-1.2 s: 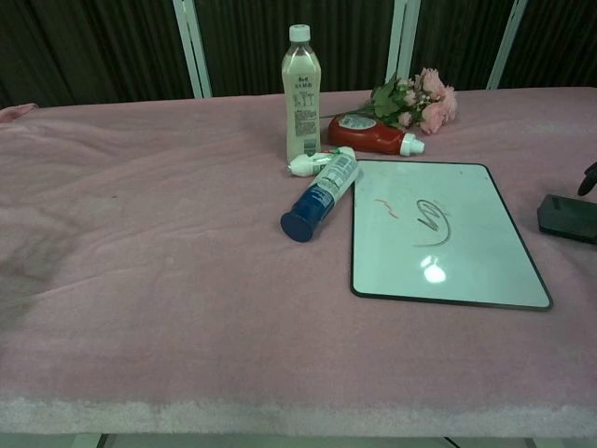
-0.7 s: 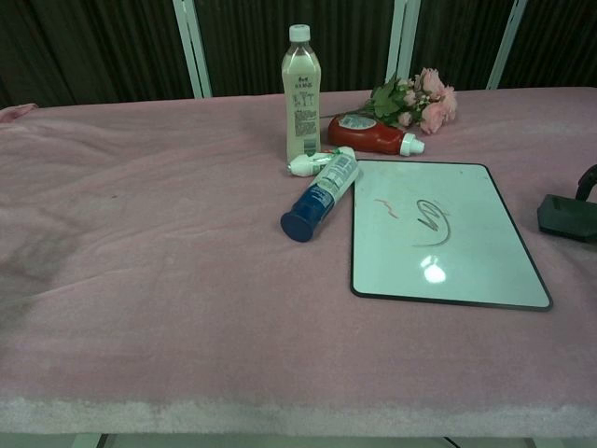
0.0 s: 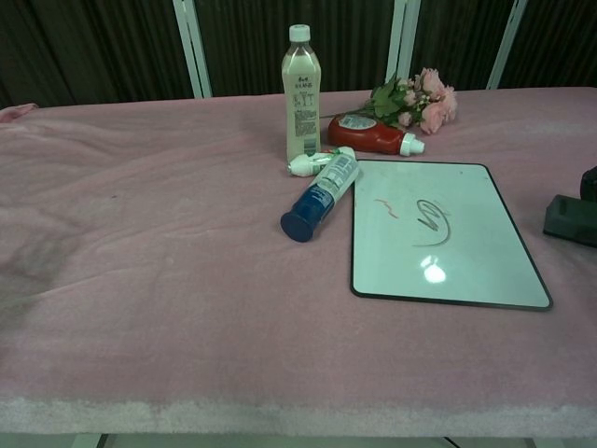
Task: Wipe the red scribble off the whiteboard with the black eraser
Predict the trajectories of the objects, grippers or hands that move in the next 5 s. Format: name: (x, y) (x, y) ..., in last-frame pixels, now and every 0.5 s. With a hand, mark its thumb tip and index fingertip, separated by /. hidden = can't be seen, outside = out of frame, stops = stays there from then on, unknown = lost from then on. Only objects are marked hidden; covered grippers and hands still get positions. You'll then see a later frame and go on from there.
black eraser: (590, 224) (558, 187) (471, 190) (437, 225) (443, 226) (458, 202) (437, 198) (415, 207) (398, 220) (401, 198) (410, 198)
five-fingered robot hand: (595, 241)/(586, 204) (564, 193)/(554, 164) (459, 201)/(459, 169) (419, 238)/(423, 204) (425, 240)/(430, 205) (439, 214)/(447, 182) (419, 210)/(428, 179) (398, 220)/(405, 188) (382, 235)/(387, 201) (384, 211)/(392, 179) (393, 211)/(400, 179)

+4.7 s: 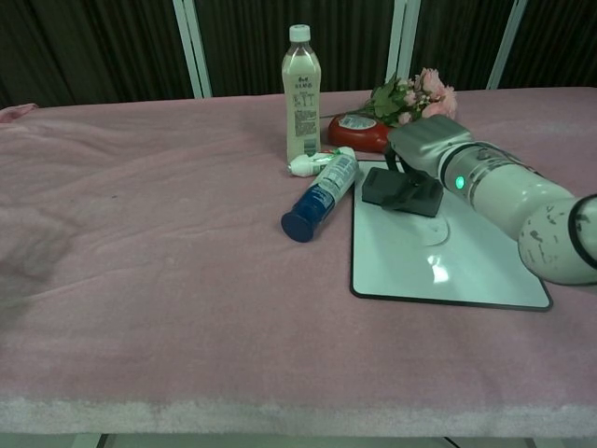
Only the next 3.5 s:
black eraser: (402, 192) (413, 200) (449, 242) (469, 241) (474, 204) (488, 207) (589, 189) (589, 217)
five-fingered robot hand: (385, 204)/(394, 174) (397, 214)/(403, 181) (432, 260)/(430, 222) (451, 259)/(449, 219) (457, 219)/(460, 184) (473, 223)/(474, 187) (595, 203)/(584, 165) (595, 219)/(571, 183)

